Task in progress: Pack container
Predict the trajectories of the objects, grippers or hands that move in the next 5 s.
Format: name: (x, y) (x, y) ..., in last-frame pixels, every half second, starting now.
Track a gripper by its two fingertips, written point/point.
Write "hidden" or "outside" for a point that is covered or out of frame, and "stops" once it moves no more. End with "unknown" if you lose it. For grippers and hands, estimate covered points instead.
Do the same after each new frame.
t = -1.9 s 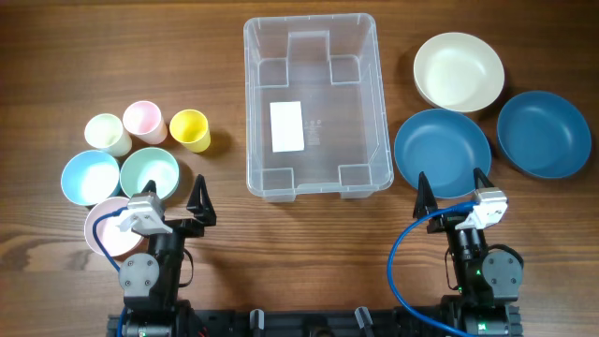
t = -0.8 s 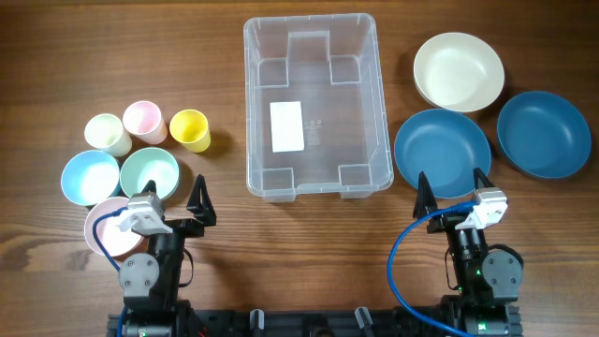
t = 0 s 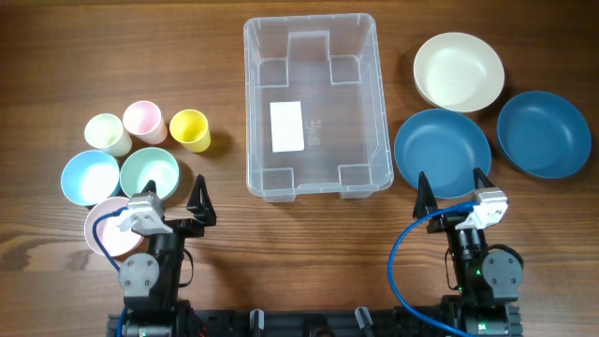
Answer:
robot's left gripper: (154, 182)/(199, 176) (155, 182)/(198, 176) (146, 166)/(192, 152) (141, 157)/(189, 139) stops
robot's right gripper: (424, 173)/(473, 169) (424, 171)/(470, 171) (427, 144)/(475, 151) (445, 142)/(491, 162) (469, 164)/(502, 197) (462, 166)/(486, 189) (467, 170)/(481, 184) (470, 168)/(483, 181) (466, 174)/(480, 188) (471, 178)/(472, 178) (474, 179)/(474, 180)

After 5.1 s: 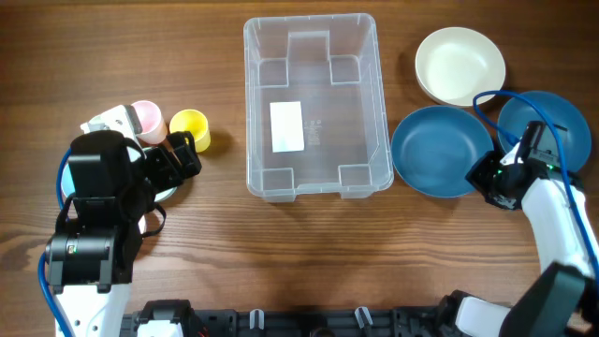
large dark blue bowl: (442, 151) (471, 100) (325, 60) (320, 71) (315, 83) (312, 92) stops
large cream bowl: (461, 66) (461, 66) (461, 66) (461, 66) (461, 66) (461, 66) (461, 66) (461, 66) (459, 50) (457, 33) (373, 31)
robot's right gripper: (476, 178)/(476, 179) (511, 125)/(512, 126) (377, 58)/(378, 58) (347, 65)/(353, 65) (380, 32)/(407, 36) (467, 66)/(494, 104) (457, 81)/(476, 117) (456, 82)/(469, 114) (455, 103)/(457, 107) (487, 64)/(488, 64) (396, 45)/(397, 46)

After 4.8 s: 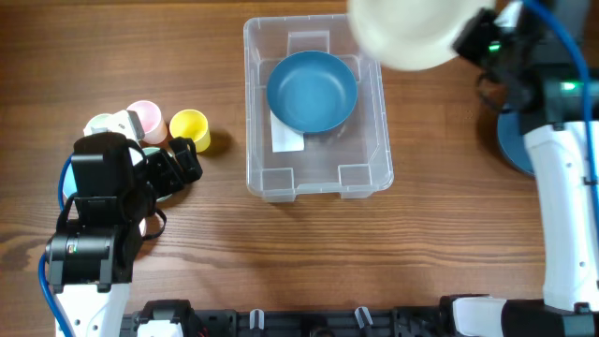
large cream bowl: (421, 6) (301, 70) (313, 92) (313, 92) (313, 92) (313, 92) (313, 92) (313, 92) (313, 92) (313, 92) hidden
large dark blue bowl: (544, 134) (544, 134) (544, 134) (544, 134) (544, 134) (536, 124) (514, 108) (394, 49) (347, 71) (313, 91) (313, 91)
robot's right gripper: (459, 29)/(460, 29) (348, 73)/(348, 73) (357, 64)/(378, 67) (575, 96)/(587, 151) (527, 145)/(534, 188) (526, 164)/(527, 169) (525, 152)/(525, 152) (438, 62)/(439, 62) (376, 65)/(377, 65) (363, 78)/(386, 80) (456, 124)/(505, 150)

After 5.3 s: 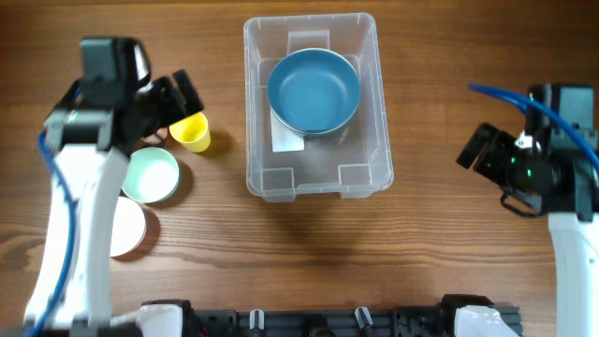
yellow cup: (190, 130) (192, 131) (194, 133) (193, 130) hidden (348, 154) (348, 155) stops
pink cup: (145, 122) hidden (145, 122) (145, 122) (145, 122) (145, 122) (146, 122) (147, 122) (147, 122) (164, 108) (194, 81)
robot's left gripper: (148, 117)/(195, 95) (194, 131)/(235, 117) (210, 128)/(212, 127) (212, 105)/(212, 105) (337, 117)/(337, 117) (367, 148)/(367, 148) (348, 153)/(379, 150) (148, 84)/(184, 53) (153, 125)/(181, 105) (171, 124)/(171, 123) (220, 76)/(220, 76)
robot's right gripper: (468, 151)/(519, 182) (463, 159)/(513, 189) (463, 160)/(512, 189) (496, 159)/(541, 198) (503, 159)/(545, 200) stops

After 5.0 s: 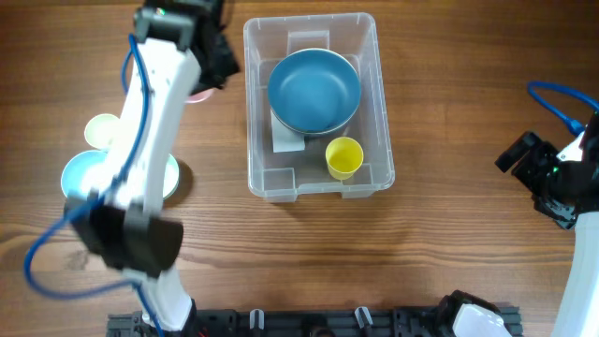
pink cup: (194, 81) hidden (350, 150) stops
pale green cup: (108, 135) (108, 135) (108, 135) (108, 135) (108, 135) (107, 135) (140, 135) (243, 129) (346, 124) (353, 150) (352, 151)
robot's left gripper: (220, 76)/(220, 76) (363, 136)/(363, 136) (356, 145)/(384, 144) (251, 100)/(290, 86) (83, 123)/(107, 92) (107, 136)/(127, 115) (121, 125)/(121, 125) (232, 54)/(232, 54) (364, 123)/(364, 123) (350, 136)/(377, 135) (154, 111)/(183, 92)

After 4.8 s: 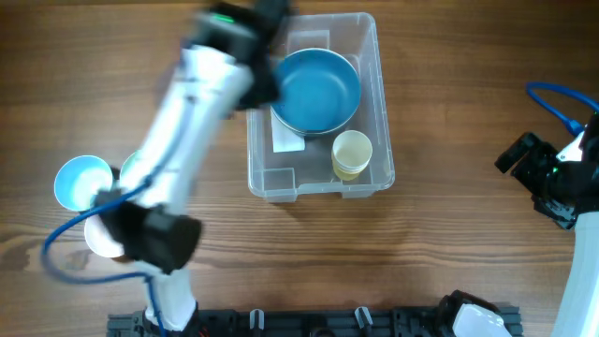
small mint green bowl: (150, 175) (150, 175) (150, 175) (173, 144) (196, 113) (284, 156) (291, 163) stops
robot's left gripper: (233, 111)/(265, 102) (144, 152)/(169, 133) (154, 178)/(173, 160) (164, 159)/(164, 159) (221, 97)/(221, 97) (312, 148)/(312, 148) (307, 153)/(327, 150) (141, 126)/(173, 99) (84, 179)/(102, 150) (107, 168)/(108, 167) (103, 145)/(103, 145)

